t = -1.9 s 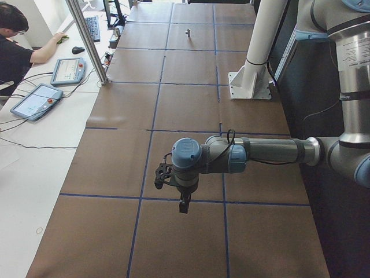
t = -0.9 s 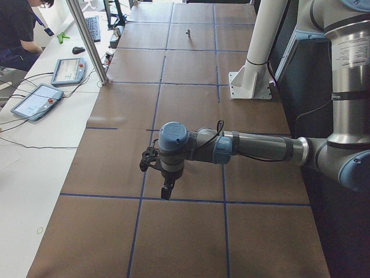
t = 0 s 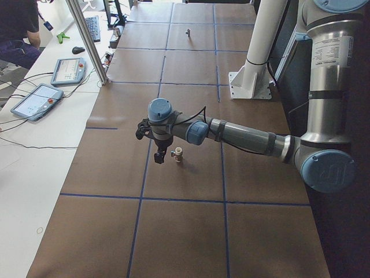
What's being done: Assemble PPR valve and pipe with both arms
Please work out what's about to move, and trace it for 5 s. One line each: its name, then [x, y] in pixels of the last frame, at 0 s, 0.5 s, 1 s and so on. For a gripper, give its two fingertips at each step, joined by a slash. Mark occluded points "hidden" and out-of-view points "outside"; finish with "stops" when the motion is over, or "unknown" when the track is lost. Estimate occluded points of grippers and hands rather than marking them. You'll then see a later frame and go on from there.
white and brass PPR valve: [178, 154] [178, 154] [178, 154] [178, 154] [178, 152] [178, 150] [178, 144] [179, 120] [181, 96] [182, 75] [181, 76]
robot's left gripper: [162, 162]/[169, 146] [170, 155]/[173, 140] [174, 155]/[177, 141] [176, 157]/[179, 143] [177, 158]/[180, 144] [178, 155]/[180, 149] [178, 146]/[179, 141] [179, 119]/[178, 114] [188, 87]/[186, 83] [184, 74]/[181, 72] [182, 77]/[180, 74]

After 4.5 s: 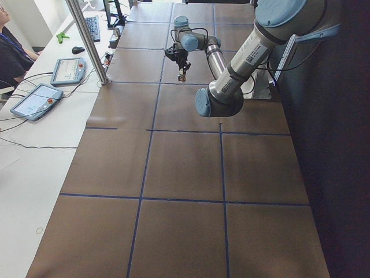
robot's left gripper: [185, 74]/[182, 71] [182, 77]/[180, 74] [184, 78]/[179, 73] [185, 76]/[179, 68] [186, 87]/[184, 77] [174, 110]/[178, 100] [166, 152]/[174, 138] [178, 195]/[185, 175] [180, 200]/[185, 179] stops
robot's right gripper: [187, 3]/outside [187, 3]/outside [187, 3]/outside [187, 3]/outside [186, 3]/outside [185, 3]/outside [182, 4]/outside [178, 8]/[177, 3] [181, 19]/[181, 14] [186, 28]/[186, 23] [188, 32]/[188, 27]

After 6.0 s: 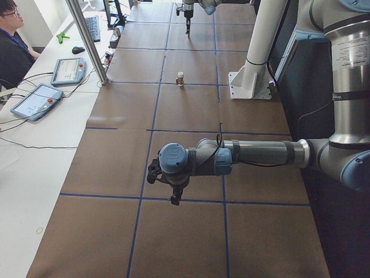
small metal pipe fitting: [188, 33] [185, 35] [180, 39] [175, 43] [175, 49] [178, 58] [180, 66] [180, 68] stops
robot's right gripper: [188, 32]/[188, 31] [186, 33]/[185, 32] [176, 39]/[176, 38] [173, 43]/[173, 41] [174, 49]/[176, 47] [176, 59]/[178, 57] [179, 66]/[181, 64] stops

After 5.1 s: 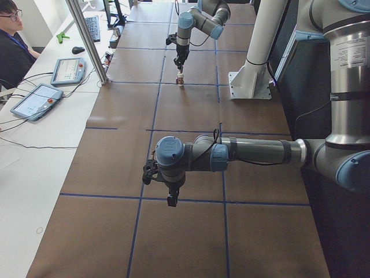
robot's left gripper: [175, 202]/[179, 181] [175, 202]/[179, 181] [175, 202]/[179, 181] [175, 202]/[179, 181] [174, 201]/[179, 180] [174, 201]/[178, 180] [176, 205]/[180, 183] [177, 207]/[181, 186] [180, 211]/[183, 189] stops
robot's right gripper: [179, 68]/[181, 66] [180, 69]/[182, 67] [180, 69]/[182, 67] [180, 70]/[182, 67] [179, 71]/[182, 68] [177, 72]/[184, 64] [169, 63]/[174, 55] [159, 45]/[162, 37] [161, 25]/[161, 18] [173, 13]/[172, 8] [184, 7]/[184, 2]

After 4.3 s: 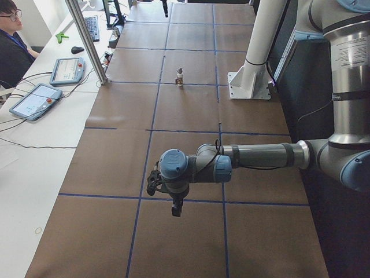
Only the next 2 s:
robot's right gripper: [167, 17]/[166, 11] [180, 9]/[180, 3] [187, 7]/[187, 3] stops

